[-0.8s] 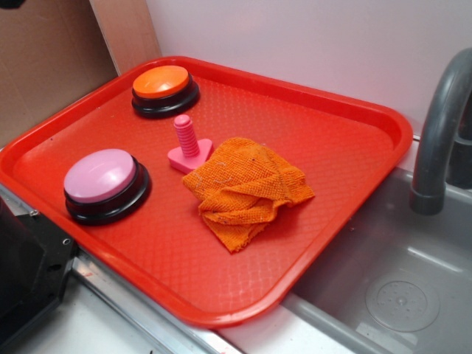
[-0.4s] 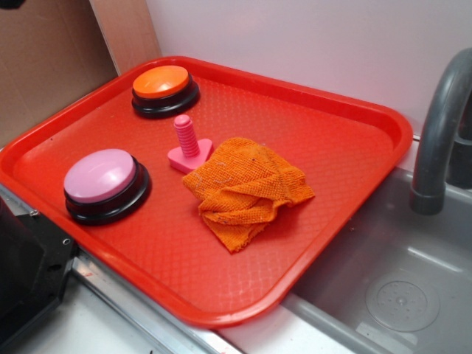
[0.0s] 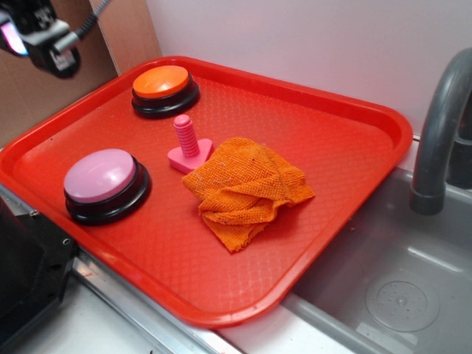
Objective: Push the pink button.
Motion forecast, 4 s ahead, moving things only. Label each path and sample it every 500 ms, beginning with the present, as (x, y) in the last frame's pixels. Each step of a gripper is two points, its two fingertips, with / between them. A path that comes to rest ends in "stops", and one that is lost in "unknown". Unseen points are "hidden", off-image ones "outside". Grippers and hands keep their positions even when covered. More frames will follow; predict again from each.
robot's right gripper: (30, 48)/(67, 63) (84, 119)/(116, 141) (92, 135)/(123, 160) (96, 145)/(126, 170) (100, 150)/(131, 174) (99, 147)/(129, 170) (79, 121)/(109, 143) (74, 101)/(104, 124) (67, 81)/(100, 101)

